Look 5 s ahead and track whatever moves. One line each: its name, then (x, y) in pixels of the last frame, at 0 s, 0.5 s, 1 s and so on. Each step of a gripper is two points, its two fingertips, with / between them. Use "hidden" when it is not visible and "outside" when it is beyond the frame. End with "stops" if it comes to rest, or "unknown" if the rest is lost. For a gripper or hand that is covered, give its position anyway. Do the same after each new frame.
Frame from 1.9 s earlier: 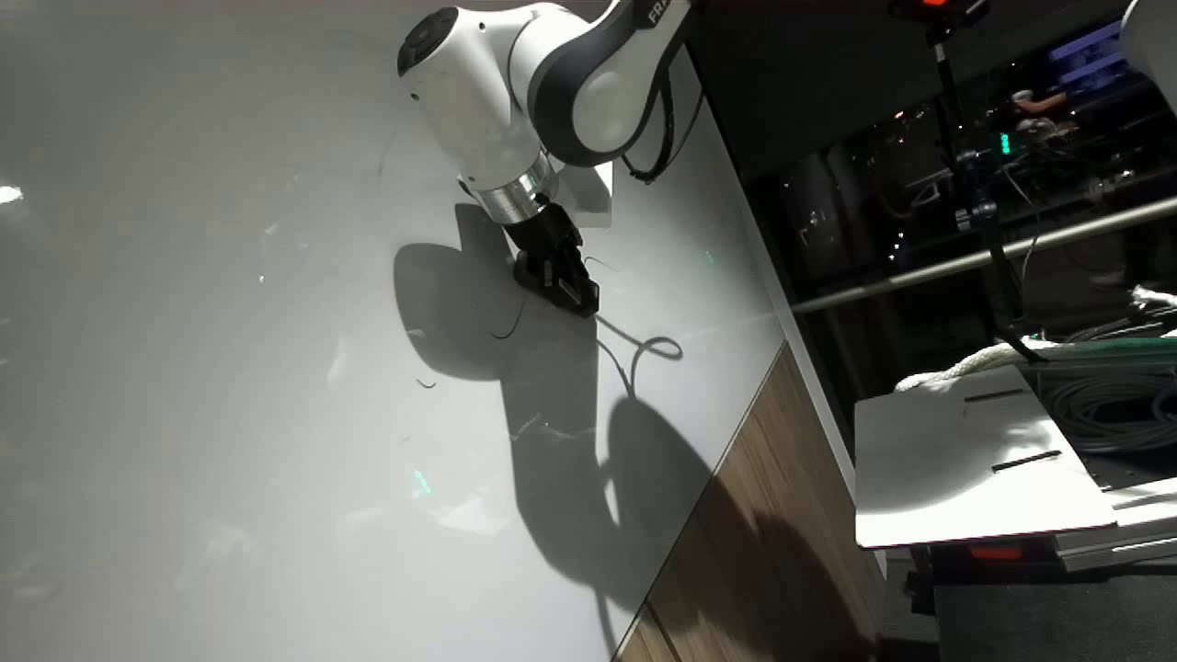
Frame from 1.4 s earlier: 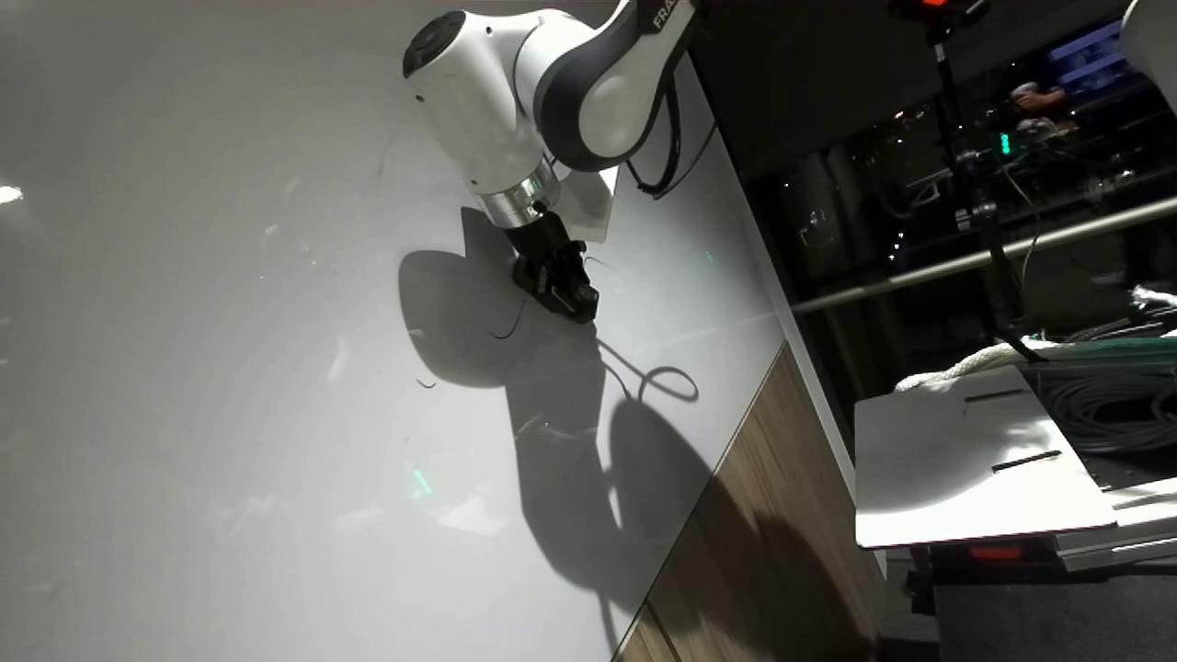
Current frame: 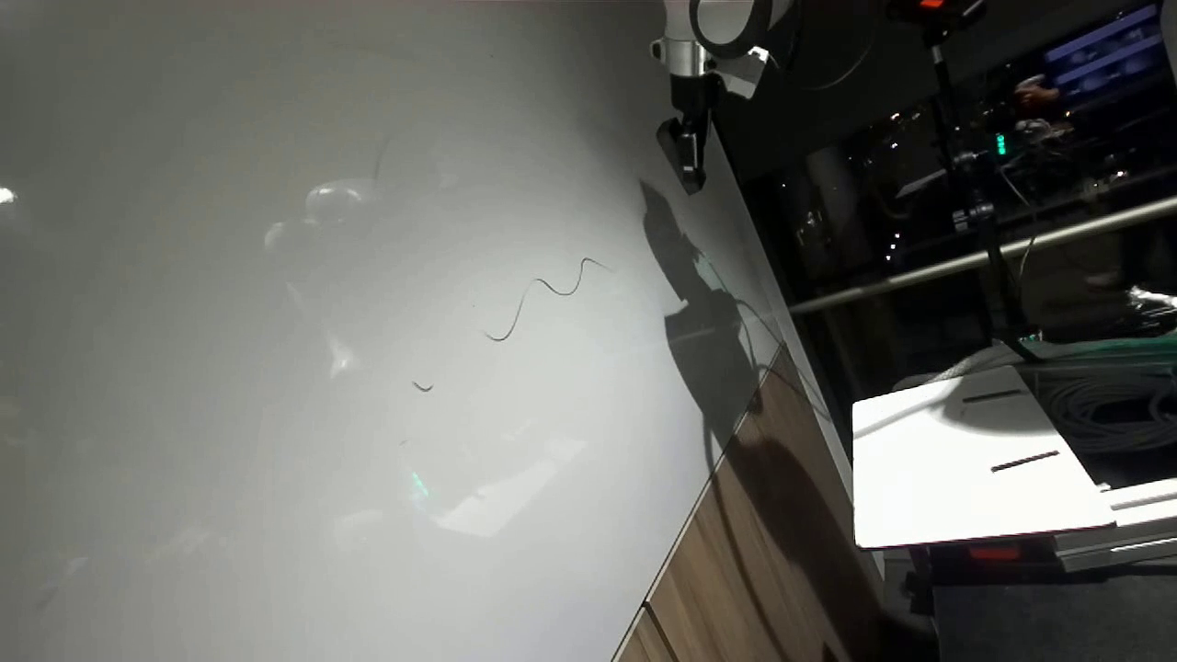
black whiteboard eraser: (680, 156) (666, 190) (651, 224) (639, 226) (616, 254) (597, 263) (561, 291) (503, 353) (454, 407) (408, 458) (473, 368)
gripper: (696, 168)/(691, 182) (690, 208)/(688, 220) (670, 235)/(671, 248) (647, 229)/(647, 243) (641, 268)/(639, 283) (618, 267)/(613, 284) (589, 293)/(583, 312) (535, 357)/(528, 383) (464, 424)/(452, 458) (450, 453)/(440, 493) (511, 366)/(505, 396)

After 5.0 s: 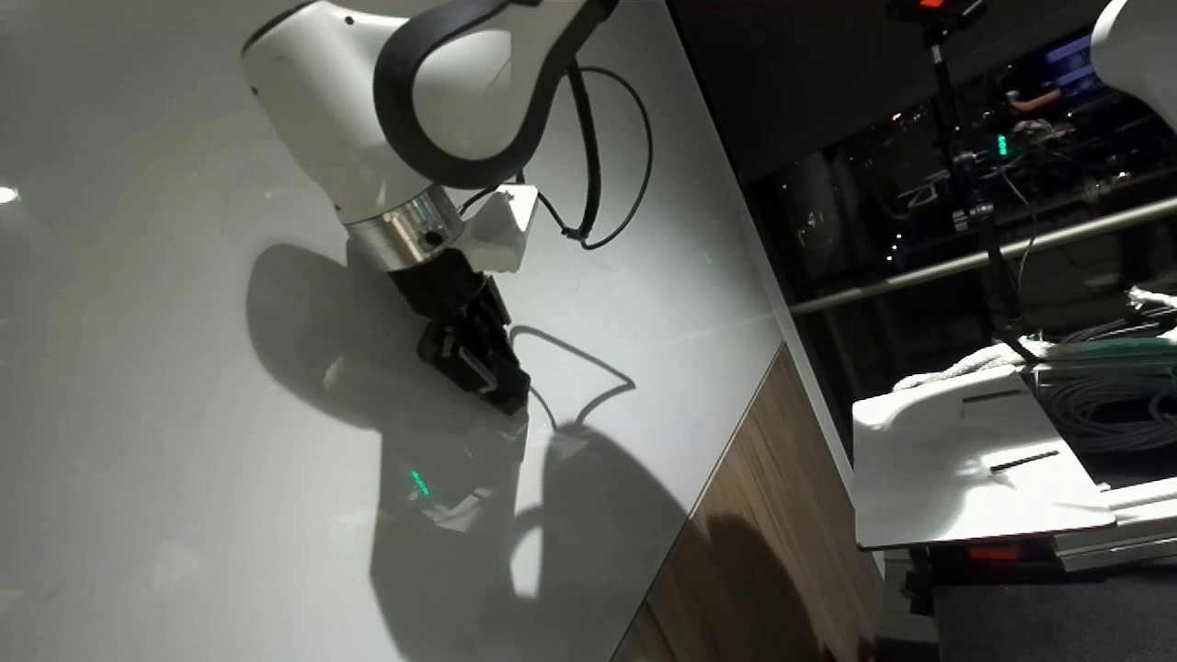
black whiteboard eraser: (473, 368) (566, 289) (588, 278) (605, 273) (620, 265) (628, 242) (606, 246) (597, 255) (579, 266) (538, 261) (497, 256)
gripper: (511, 366)/(505, 396) (594, 288)/(587, 310) (660, 245)/(653, 262) (656, 255)/(650, 271) (643, 270)/(638, 287) (651, 243)/(647, 259) (625, 253)/(621, 269) (618, 260)/(615, 276) (602, 276)/(600, 294) (573, 301)/(571, 322) (538, 295)/(538, 318)

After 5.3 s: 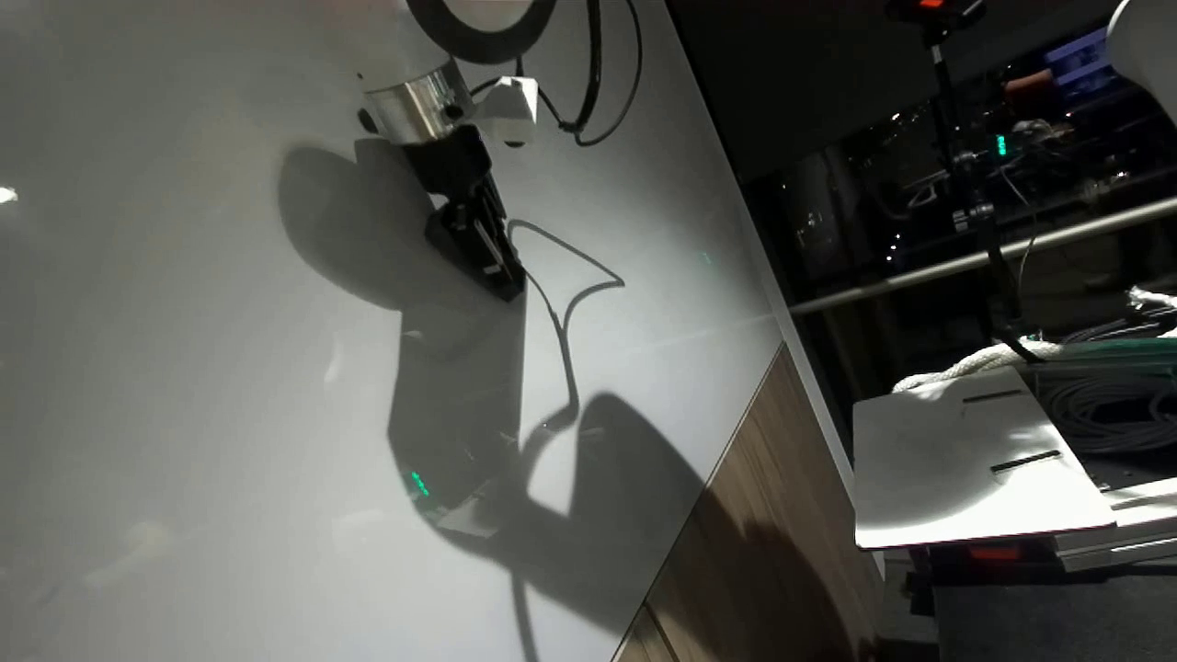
black whiteboard eraser: (474, 254) (406, 194) (395, 186) (439, 131) (508, 132) (606, 216) (765, 302) (855, 340) (877, 362) (877, 390) (879, 412)
gripper: (505, 258)/(503, 280) (444, 203)/(441, 227) (437, 195)/(435, 220) (473, 130)/(470, 151) (527, 124)/(523, 142) (632, 215)/(634, 235) (791, 293)/(799, 311) (910, 338)/(922, 355) (909, 352)/(918, 367) (905, 380)/(914, 397) (913, 402)/(922, 420)

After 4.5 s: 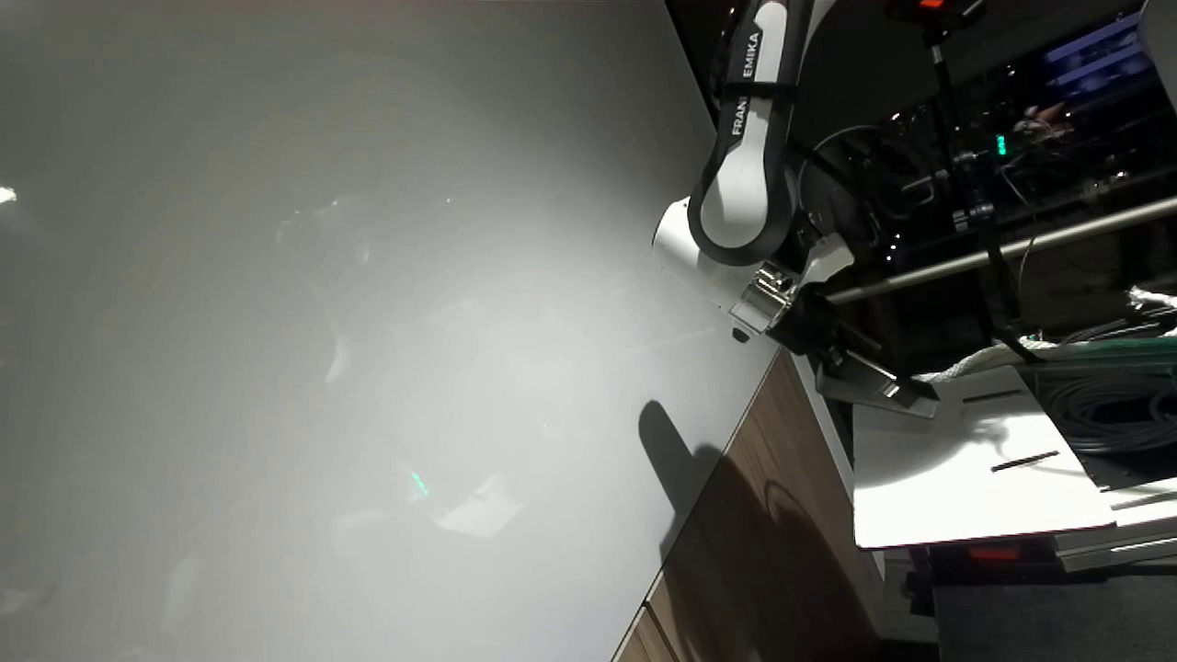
black whiteboard eraser: (877, 392) (879, 413) (879, 421) (876, 444) (875, 450) stops
gripper: (907, 382)/(916, 399) (912, 403)/(922, 421) (906, 411)/(915, 430) (908, 408)/(922, 436) (916, 411)/(929, 438) (909, 413)/(922, 438) (901, 417)/(926, 445) (911, 422)/(939, 447) (914, 431)/(947, 459) (905, 412)/(938, 440) (862, 361)/(896, 391)

